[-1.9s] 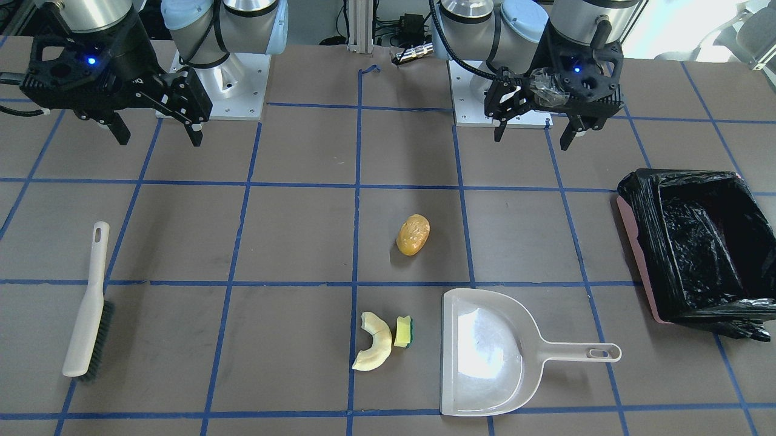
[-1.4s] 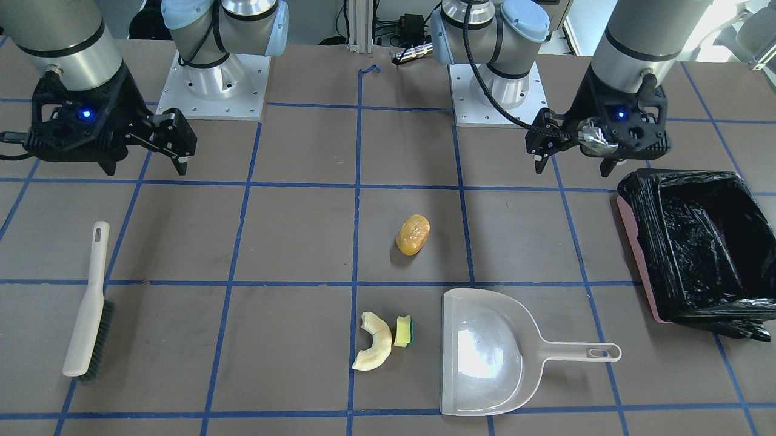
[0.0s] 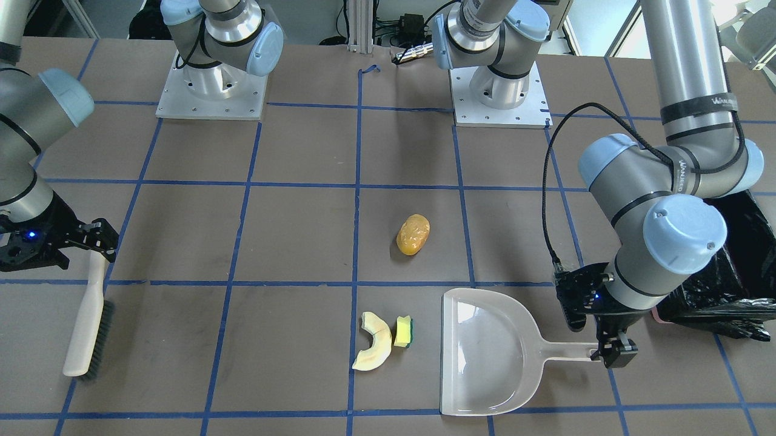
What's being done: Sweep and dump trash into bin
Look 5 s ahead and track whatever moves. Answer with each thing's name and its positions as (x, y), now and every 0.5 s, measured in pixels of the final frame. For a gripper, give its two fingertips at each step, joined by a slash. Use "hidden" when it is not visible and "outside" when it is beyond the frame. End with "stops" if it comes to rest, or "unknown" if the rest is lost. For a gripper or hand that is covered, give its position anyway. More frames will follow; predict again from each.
white hand brush: (90, 305) (90, 305) (90, 305) (92, 309) (108, 309) (143, 302) (178, 295) (247, 290) (312, 287) (348, 293) (388, 302)
pale curved melon slice: (375, 342) (375, 342) (375, 342) (375, 342) (375, 342) (375, 342) (375, 342) (375, 342) (375, 342) (378, 343) (405, 353)
yellow-green sponge piece: (404, 331) (404, 331) (404, 331) (404, 331) (404, 331) (404, 331) (404, 331) (404, 331) (404, 331) (406, 331) (427, 330)
robot's left gripper: (593, 356)/(574, 307) (584, 373)/(577, 325) (578, 378)/(569, 330) (579, 381)/(568, 335) (581, 372)/(574, 346) (581, 368)/(576, 350) (579, 365)/(575, 348) (575, 358)/(571, 341) stops
robot's right gripper: (111, 258)/(67, 264) (114, 259)/(72, 265) (114, 259)/(82, 264) (106, 261)/(88, 263) (104, 263)/(89, 265) (117, 255)/(102, 256) (194, 239)/(179, 239) (282, 233)/(269, 232) (333, 236)/(320, 235) (364, 243)/(351, 242) (402, 253)/(390, 252)

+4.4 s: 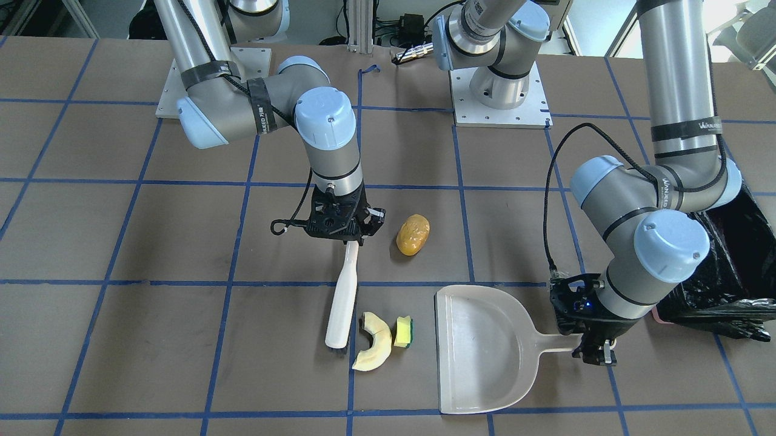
white hand brush: (343, 292) (383, 301) (416, 303) (443, 301) (463, 300) (424, 303) (393, 308) (399, 318) (410, 327) (423, 333) (429, 325)
white dustpan: (497, 348) (497, 348) (497, 348) (497, 348) (498, 344) (507, 314) (514, 289) (512, 293) (508, 304) (504, 320) (498, 325)
pale curved melon slice: (375, 342) (402, 352) (421, 358) (436, 362) (448, 363) (447, 338) (446, 318) (445, 323) (447, 330) (452, 337) (448, 344)
yellow-green sponge piece: (404, 331) (425, 330) (448, 332) (472, 336) (494, 336) (502, 308) (508, 285) (506, 288) (503, 298) (498, 314) (492, 320)
robot's left gripper: (573, 356)/(569, 340) (573, 356)/(569, 340) (573, 356)/(569, 340) (573, 356)/(569, 340) (574, 356)/(570, 340) (585, 338)/(580, 322) (589, 289)/(584, 274) (587, 285)/(582, 270) (582, 303)/(577, 288) (577, 317)/(571, 301) (567, 327)/(562, 311)
robot's right gripper: (361, 242)/(348, 241) (397, 253)/(384, 251) (445, 254)/(433, 253) (482, 252)/(470, 250) (483, 247)/(469, 245) (434, 248)/(420, 247) (397, 249)/(384, 249) (400, 261)/(387, 262) (404, 273)/(391, 275) (425, 277)/(412, 278) (451, 267)/(438, 267)

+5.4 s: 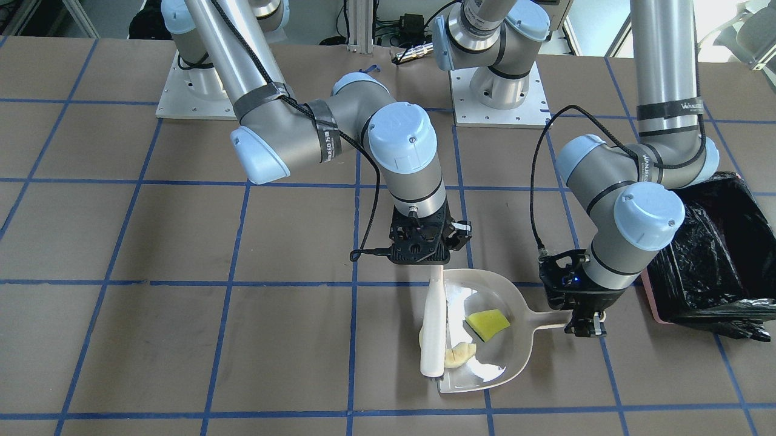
white hand brush: (434, 317) (404, 319) (390, 319) (412, 315) (425, 310) (418, 312) (401, 317) (401, 311) (401, 304) (395, 278) (386, 242)
white dustpan: (493, 329) (493, 329) (493, 329) (493, 329) (493, 329) (493, 329) (494, 329) (496, 326) (499, 323) (495, 297) (487, 260)
pale curved melon slice: (445, 350) (444, 350) (444, 350) (446, 351) (446, 351) (445, 351) (446, 349) (467, 346) (489, 342) (491, 315) (483, 278)
yellow-green sponge piece: (487, 325) (487, 325) (487, 325) (487, 325) (487, 325) (487, 325) (489, 324) (496, 317) (504, 311) (502, 286) (495, 252)
robot's left gripper: (566, 332)/(561, 316) (565, 332)/(560, 317) (564, 332)/(560, 317) (564, 332)/(560, 317) (564, 332)/(559, 317) (564, 332)/(559, 317) (564, 332)/(559, 317) (564, 332)/(559, 317) (568, 330)/(564, 314) (572, 300)/(569, 285) (548, 247)/(547, 234)
robot's right gripper: (443, 257)/(429, 257) (389, 247)/(376, 247) (396, 266)/(383, 266) (425, 258)/(412, 257) (449, 249)/(436, 248) (417, 257)/(404, 257) (420, 263)/(407, 262) (456, 260)/(443, 259) (436, 252)/(423, 251) (377, 203)/(363, 202) (371, 174)/(358, 172)

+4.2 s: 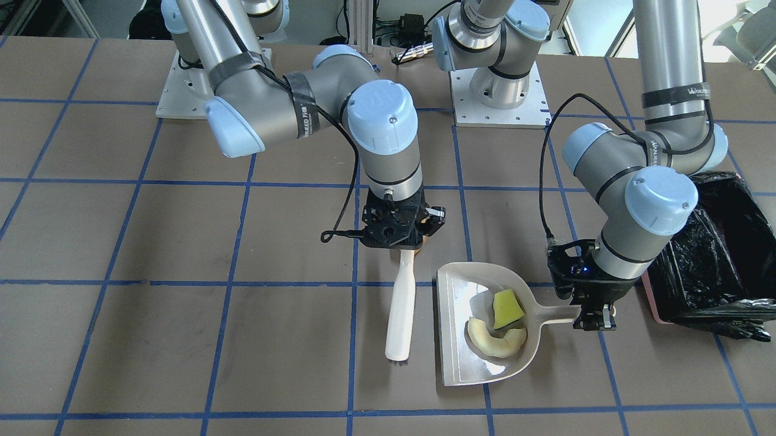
white hand brush: (401, 302) (392, 266) (383, 230) (389, 211) (409, 210) (407, 213) (406, 215) (402, 220) (352, 250) (222, 283) (119, 308)
white dustpan: (500, 322) (492, 285) (485, 248) (481, 230) (481, 232) (482, 236) (483, 241) (485, 245) (507, 249) (591, 228) (665, 211)
orange-brown potato: (413, 235) (412, 234) (412, 234) (418, 238) (432, 247) (439, 255) (445, 263) (453, 270) (480, 277) (578, 257) (660, 244)
pale curved melon slice: (496, 340) (488, 303) (480, 266) (477, 248) (477, 250) (479, 254) (482, 259) (485, 263) (510, 269) (596, 244) (671, 226)
yellow-green sponge piece: (507, 309) (500, 274) (492, 240) (488, 224) (488, 226) (489, 230) (490, 234) (492, 238) (514, 241) (594, 218) (666, 201)
robot's left gripper: (574, 327)/(570, 311) (562, 279)/(561, 265) (545, 240)/(545, 228) (545, 240)/(544, 228) (545, 240)/(543, 228) (550, 244)/(548, 232) (553, 248)/(550, 235) (552, 250)/(550, 238) (580, 253)/(574, 241) (659, 230)/(649, 216) (757, 199)/(743, 186)
robot's right gripper: (415, 241)/(402, 240) (367, 187)/(354, 186) (381, 169)/(369, 168) (400, 169)/(388, 168) (424, 170)/(413, 169) (455, 167)/(444, 166) (450, 172)/(439, 171) (414, 175)/(402, 174) (362, 198)/(348, 198) (249, 239)/(234, 239) (118, 258)/(102, 258)

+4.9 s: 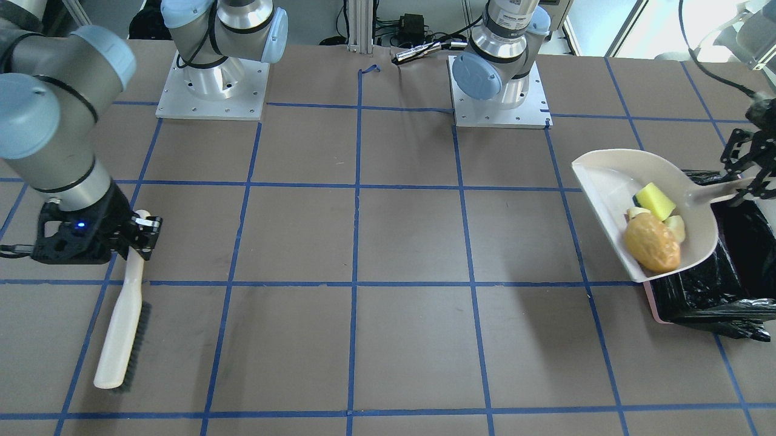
white hand brush: (125, 308) (105, 307) (86, 307) (72, 307) (77, 308) (83, 309) (94, 310) (102, 309) stops
white dustpan: (655, 212) (692, 208) (730, 203) (759, 200) hidden hidden hidden hidden (742, 378) (644, 371) (541, 363)
orange-brown potato: (652, 242) (681, 250) (709, 257) (728, 265) (716, 276) (703, 288) stops
pale curved melon slice: (661, 225) (697, 228) (733, 230) (757, 238) (737, 262) (716, 286) (711, 293) stops
yellow-green sponge piece: (655, 201) (696, 202) (737, 203) (769, 208) (768, 230) (768, 251) (750, 273) (741, 282) stops
robot's left gripper: (728, 207)/(715, 194) outside outside outside outside outside outside outside outside (748, 390)/(735, 372) (617, 379)/(610, 361)
robot's right gripper: (147, 256)/(132, 256) (78, 260)/(63, 259) (83, 262)/(68, 262) (94, 260)/(79, 259) (98, 260)/(84, 259) (103, 262)/(89, 261) (117, 265)/(104, 264) (123, 266)/(109, 265) (130, 267)/(93, 266) (114, 274)/(65, 272) (132, 259)/(77, 258)

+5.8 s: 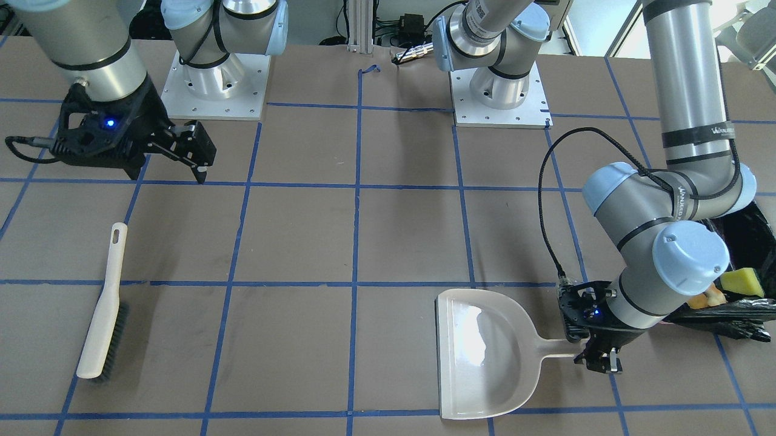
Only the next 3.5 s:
robot's left gripper: (576, 362)/(571, 344) (560, 356)/(544, 309) (549, 271)/(514, 227) (562, 175)/(504, 152) (576, 146)/(516, 147) (577, 135)/(519, 145) stops
robot's right gripper: (202, 180)/(141, 176) (223, 146)/(158, 144) (222, 125)/(157, 123) (221, 130)/(155, 127) (223, 133)/(158, 131) stops

